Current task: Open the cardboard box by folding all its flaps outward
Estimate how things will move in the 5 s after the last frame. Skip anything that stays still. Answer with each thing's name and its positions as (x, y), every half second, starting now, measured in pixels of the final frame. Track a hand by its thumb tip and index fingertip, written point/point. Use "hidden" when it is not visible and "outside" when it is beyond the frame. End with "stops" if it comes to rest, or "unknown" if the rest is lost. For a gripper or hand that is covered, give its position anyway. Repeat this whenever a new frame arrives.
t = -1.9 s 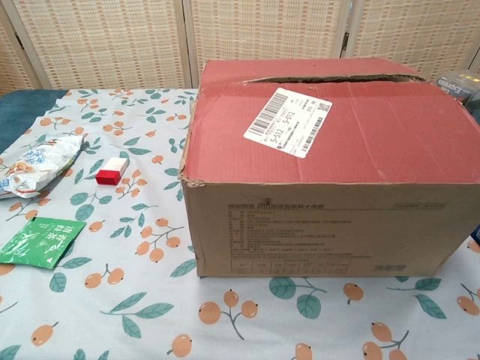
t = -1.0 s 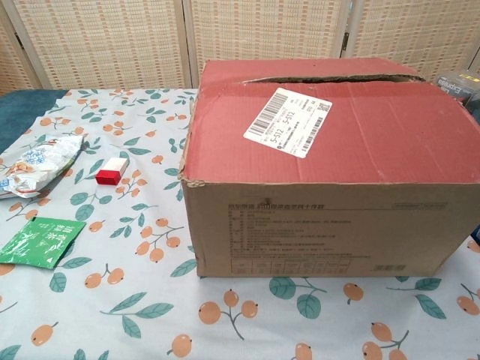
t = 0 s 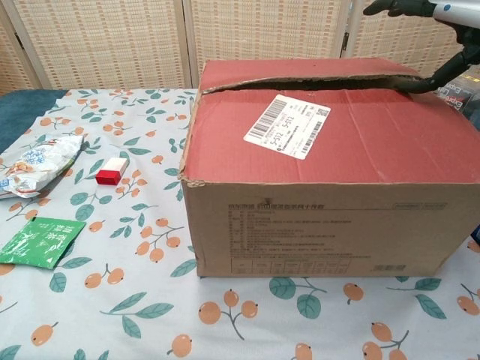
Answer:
cardboard box with red flaps: (329, 166) (329, 164) (328, 151) (326, 143) (327, 157) (329, 165) (329, 165) (329, 165) (329, 165) (330, 158) (329, 148)
right robot hand: (395, 88)/(364, 13) (370, 70)/(350, 5) (353, 34)/(344, 0) outside outside outside (417, 53)/(396, 46) (448, 106)/(403, 81) (456, 108)/(415, 82) (461, 110)/(421, 83) outside

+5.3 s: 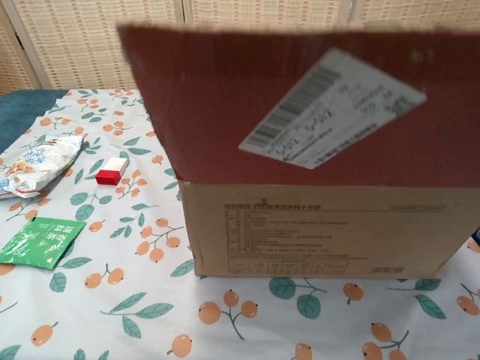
cardboard box with red flaps: (325, 151) (330, 200) (330, 205) (330, 205) (330, 205) (330, 205) (330, 205) (332, 204) (340, 199) (346, 198) (345, 202)
right robot hand: outside outside (444, 78)/(410, 54) (292, 111)/(299, 97) (283, 122)/(294, 110) (293, 130)/(302, 119) (307, 122)/(323, 112) (335, 90)/(354, 79) (396, 37)/(416, 26) outside outside

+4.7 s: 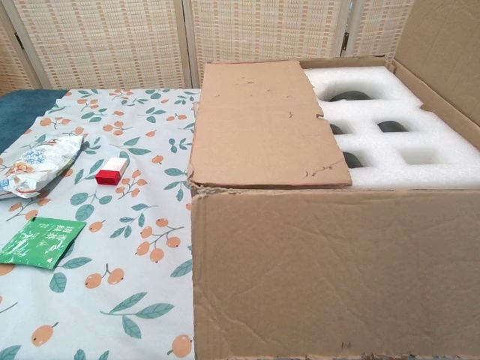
cardboard box with red flaps: (347, 199) (343, 205) (341, 209) (341, 209) (341, 209) (341, 209) (341, 209) (340, 209) (337, 209) (329, 205) (325, 200)
left robot hand: outside outside outside (40, 47)/(72, 79) (167, 31)/(192, 77) (269, 35)/(276, 84) (316, 45)/(318, 94) (325, 65)/(326, 106) (311, 73)/(318, 105) (295, 56)/(304, 84) (264, 17)/(280, 33)

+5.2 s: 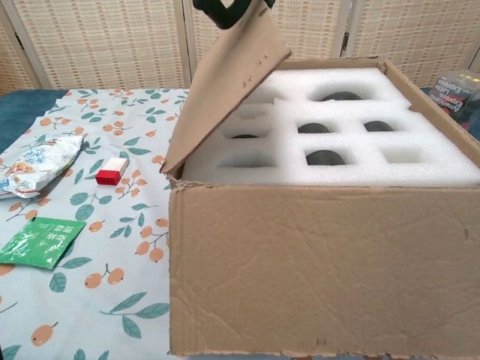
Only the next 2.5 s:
cardboard box with red flaps: (325, 198) (317, 195) (313, 196) (314, 203) stops

